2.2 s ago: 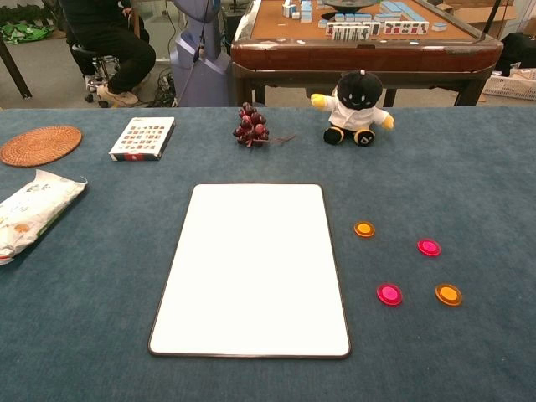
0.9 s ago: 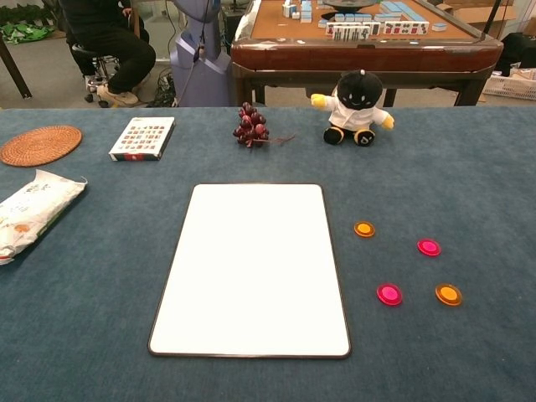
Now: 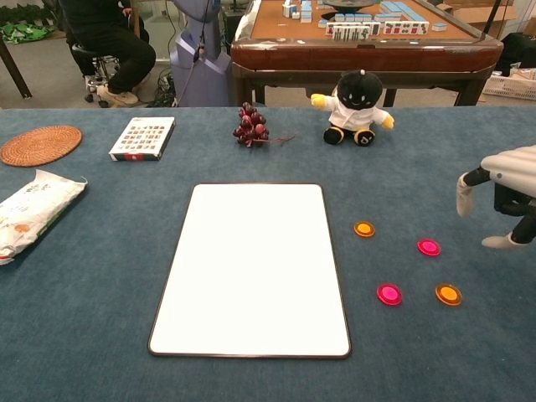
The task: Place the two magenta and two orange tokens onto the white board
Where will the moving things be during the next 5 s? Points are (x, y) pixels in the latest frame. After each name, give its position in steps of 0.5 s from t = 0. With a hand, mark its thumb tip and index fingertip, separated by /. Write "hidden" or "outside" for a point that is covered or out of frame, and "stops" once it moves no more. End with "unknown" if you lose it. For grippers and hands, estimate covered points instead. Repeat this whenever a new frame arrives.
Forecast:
magenta round token: (429, 247) (429, 247) (429, 247) (429, 247) (425, 244) (397, 236) (329, 234) (287, 265) (283, 290) stops
five-fingered robot hand: (484, 242)/(464, 214) (460, 253)/(441, 227) (442, 255)/(426, 230) (431, 259)/(417, 235) (426, 256)/(414, 236) (398, 249)/(386, 228) (331, 250)/(318, 226) (297, 277)/(277, 248) (327, 274)/(286, 230) (400, 294)/(362, 253) (418, 309)/(385, 273)

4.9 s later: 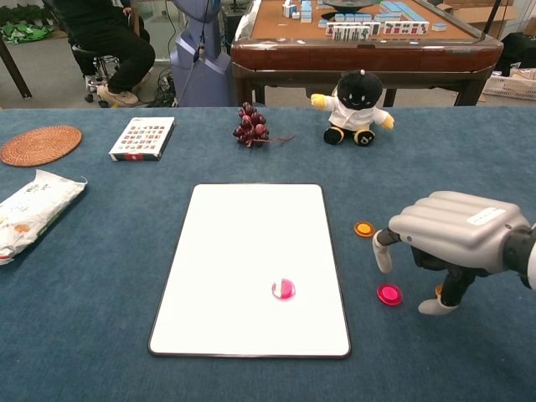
magenta round token: (389, 294) (389, 294) (389, 294) (392, 296) (350, 269) (278, 255) (241, 265) (238, 289) stops
five-fingered robot hand: (420, 308)/(386, 271) (410, 314)/(380, 281) (402, 311)/(378, 282) (401, 310)/(384, 284) (358, 282)/(343, 256) (286, 268)/(272, 242) (252, 272)/(235, 243) (266, 269)/(231, 224) (389, 264)/(349, 222) (456, 291)/(414, 249) (466, 307)/(430, 269)

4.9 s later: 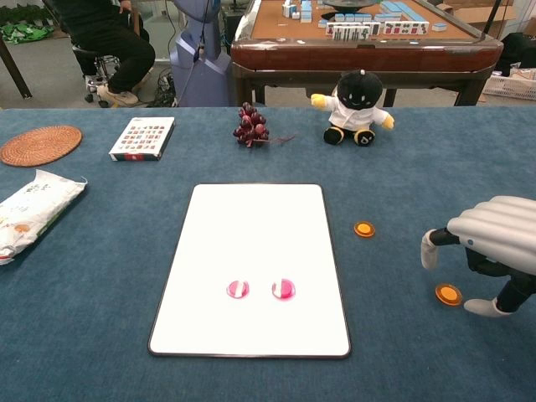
orange round token: (448, 294) (448, 294) (448, 294) (440, 281) (398, 233) (338, 200) (307, 200) (302, 216) stops
five-fingered robot hand: (466, 306)/(430, 267) (465, 311)/(434, 277) (461, 313)/(435, 282) (449, 297)/(429, 270) (404, 247)/(390, 223) (340, 212)/(331, 192) (311, 211)/(301, 191) (313, 212)/(287, 169) (358, 218)/(334, 181) (383, 231)/(364, 204) (380, 240)/(363, 215)

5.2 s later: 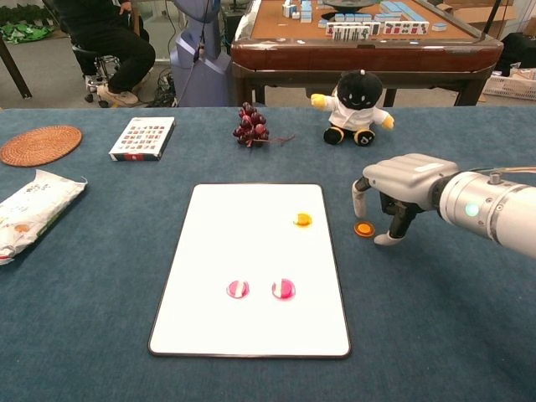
orange round token: (364, 229) (361, 227) (340, 205) (302, 192) (272, 201) (267, 218) (269, 225) stops
five-fingered robot hand: (376, 240)/(361, 217) (365, 235)/(356, 219) (345, 214)/(335, 198) (306, 201)/(297, 185) (277, 209)/(268, 193) (269, 220)/(254, 192) (281, 215)/(261, 180) (380, 187)/(361, 155) outside outside outside

